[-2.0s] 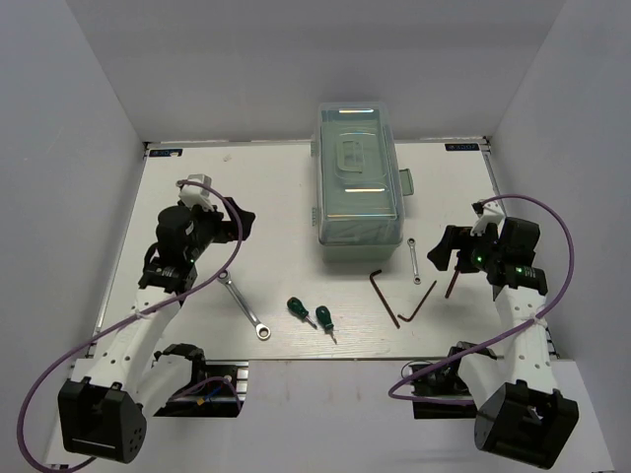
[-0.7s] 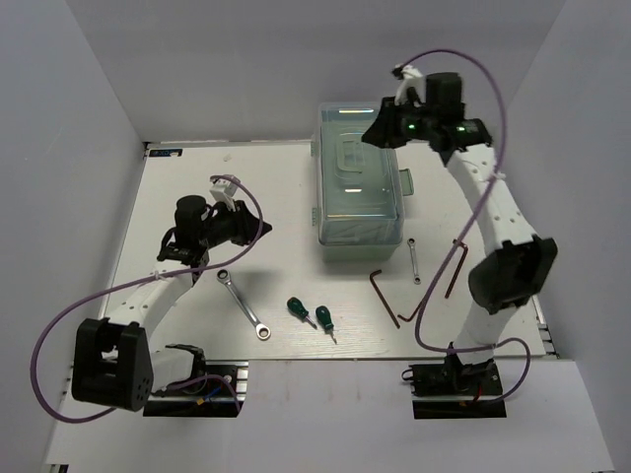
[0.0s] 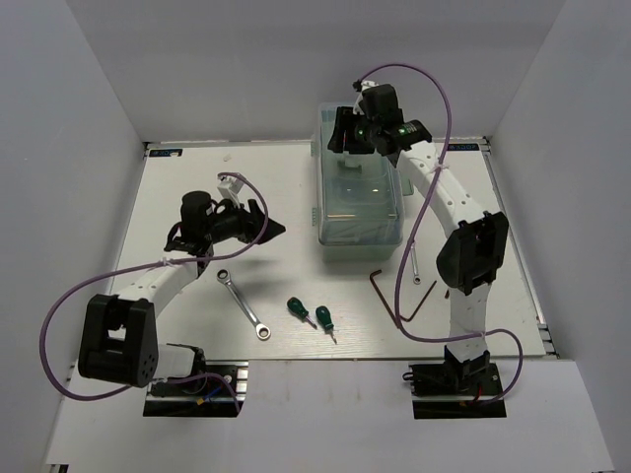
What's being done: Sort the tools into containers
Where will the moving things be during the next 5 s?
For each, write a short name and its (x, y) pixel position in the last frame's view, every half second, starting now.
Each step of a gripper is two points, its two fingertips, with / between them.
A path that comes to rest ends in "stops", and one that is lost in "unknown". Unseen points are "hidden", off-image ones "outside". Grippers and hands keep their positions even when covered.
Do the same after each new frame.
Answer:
robot's left gripper: (270, 223)/(284, 228) (272, 204)/(286, 208) (285, 161)/(298, 167) (317, 160)/(328, 164) (334, 157)/(345, 160) (342, 152)/(355, 153) (347, 152)/(355, 152) (349, 146)/(358, 146) stops
robot's right gripper: (330, 146)/(347, 147) (330, 149)/(347, 151) (336, 149)/(344, 152) (338, 147)/(345, 151) (339, 146)/(345, 150) (338, 144)/(347, 151) (386, 126)/(404, 128) (421, 196)/(438, 200) (410, 174)/(424, 178) (407, 183)/(411, 184) (411, 182)/(412, 183)

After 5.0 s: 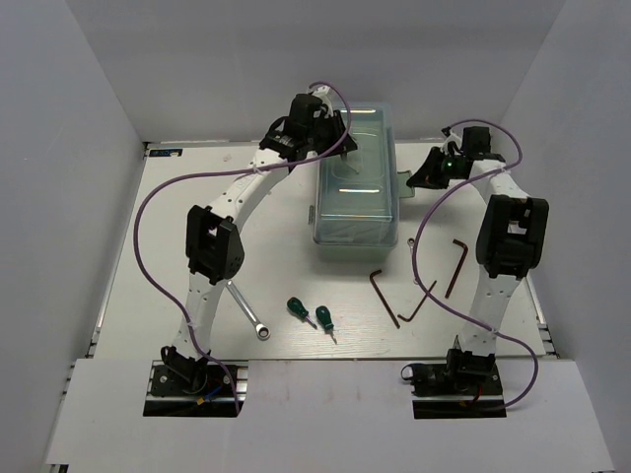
green toolbox with clear lid: (357, 181) (352, 171) (348, 177) (345, 180) (340, 185) (337, 190) (337, 190) (337, 190) (334, 188) stops
robot's left gripper: (348, 147)/(354, 146) (305, 133)/(310, 132) (270, 163)/(277, 162) (237, 213)/(263, 209) (198, 217)/(228, 206) (192, 227)/(223, 214) (231, 242)/(244, 241) (241, 262)/(260, 265) (244, 269)/(261, 272) stops
robot's right gripper: (411, 183)/(411, 183) (420, 176)/(421, 176) (425, 171)/(426, 172) (432, 173)/(433, 173) (432, 176)/(433, 177) (428, 180)/(429, 180) (433, 196)/(460, 197) (432, 275)/(438, 274) (415, 271)/(427, 269) stops

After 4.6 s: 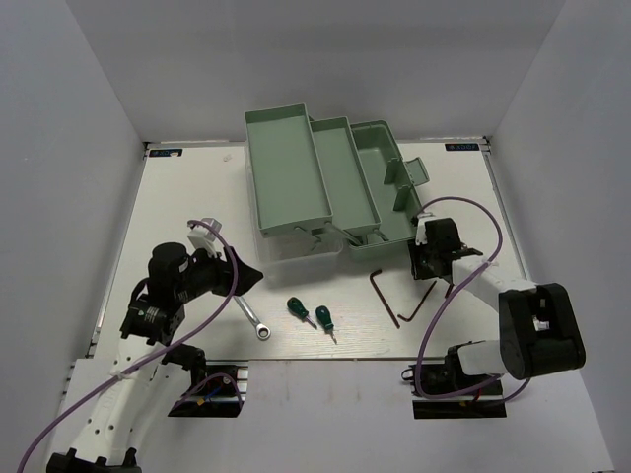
small silver wrench: hidden hidden hidden hidden (419, 277) hidden (418, 279) (415, 280) (403, 226) (389, 196) (380, 213)
robot's left gripper: (245, 270)/(262, 273) (244, 269)/(262, 273) (245, 269)/(262, 272) (244, 270)/(261, 273) (246, 268)/(263, 271) (246, 270)/(263, 273) (246, 270)/(263, 273) (248, 271)/(263, 274) (249, 271)/(264, 274) (254, 274)/(266, 277) (267, 279)/(280, 283)
robot's right gripper: (414, 271)/(421, 270) (410, 272)/(422, 271) (415, 266)/(421, 266) (417, 271)/(422, 271) (425, 294)/(430, 293) (415, 292)/(430, 288) (417, 280)/(421, 279) (413, 281)/(413, 281) (410, 215)/(411, 214) (384, 192)/(400, 187) (470, 225)/(480, 225)

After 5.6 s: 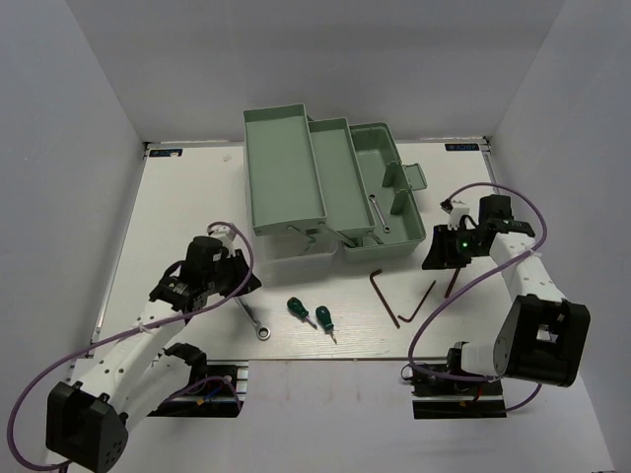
large silver wrench: (244, 305) (244, 305) (244, 305) (244, 305) (244, 305) (246, 312) (250, 315) (263, 312) (279, 313) (308, 315) (329, 317)
robot's left gripper: (255, 284)/(260, 283) (234, 305)/(250, 299) (233, 310)/(249, 304) (236, 310)/(252, 303) (241, 308)/(252, 302) (245, 305)/(249, 303) (250, 319)/(254, 317) (257, 315)/(262, 314) (277, 313)/(282, 313) (311, 314)/(316, 315) (327, 316)/(332, 317)
robot's right gripper: (423, 266)/(431, 265) (400, 266)/(408, 260) (364, 291)/(369, 281) (360, 292)/(365, 281) (359, 289)/(365, 278) (360, 288)/(366, 277) (360, 288)/(366, 276) (360, 287)/(366, 276) (366, 280)/(376, 267) (371, 276)/(382, 266) (363, 285)/(369, 281)

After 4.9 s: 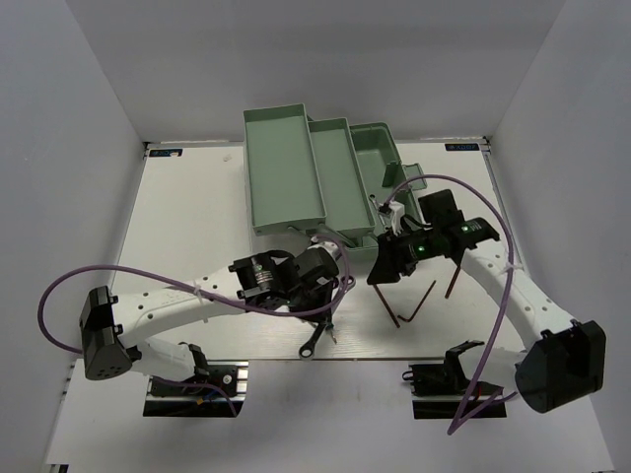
large silver wrench: (327, 317) (333, 314) (336, 312) (343, 312) (352, 306) (373, 273) (405, 211) (409, 188) (381, 203) (373, 215) (373, 215)
robot's left gripper: (325, 317)/(330, 318) (330, 315)/(335, 316) (334, 312)/(339, 314) (340, 312)/(345, 313) (344, 315)/(349, 316) (326, 289)/(354, 297) (289, 274)/(316, 281) (283, 282)/(312, 289) (294, 312)/(323, 319) (290, 329)/(318, 328) (294, 317)/(314, 313)
robot's right gripper: (367, 281)/(374, 274) (359, 286)/(367, 288) (357, 285)/(366, 289) (354, 278)/(361, 281) (356, 277)/(357, 278) (380, 240)/(381, 240) (446, 160)/(447, 160) (424, 159)/(426, 159) (385, 170)/(401, 168) (430, 192)/(430, 192) (417, 241)/(417, 241)

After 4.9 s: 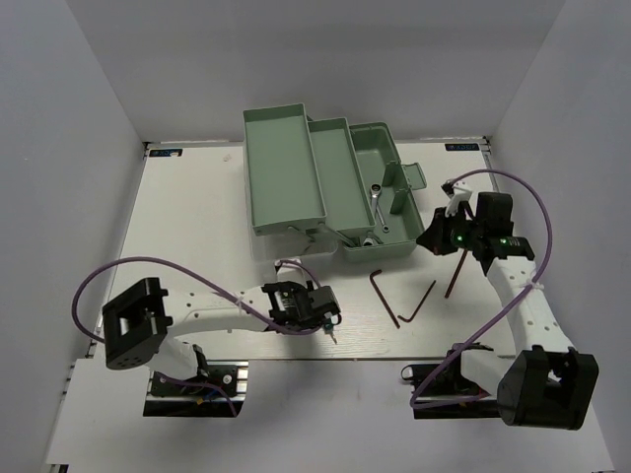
stubby green screwdriver: (326, 322) (326, 322) (326, 322) hidden (326, 322) (326, 322) (326, 322) (326, 322) (326, 322) (332, 323) (348, 302)
robot's left gripper: (295, 319)/(313, 314) (285, 316)/(306, 310) (286, 310)/(302, 305) (293, 316)/(302, 314) (355, 272)/(365, 275) (346, 193)/(356, 195) (341, 166)/(368, 168) (254, 221)/(284, 222) (235, 267)/(263, 265) (231, 280)/(260, 277) (247, 282)/(274, 280)
robot's right gripper: (418, 239)/(418, 239) (399, 270)/(406, 265) (390, 282)/(396, 272) (388, 287)/(395, 276) (399, 276)/(399, 276) (388, 285)/(406, 269) (376, 297)/(381, 289) (340, 324)/(350, 305) (318, 327)/(334, 306) (319, 322)/(326, 311) (328, 300)/(332, 286)

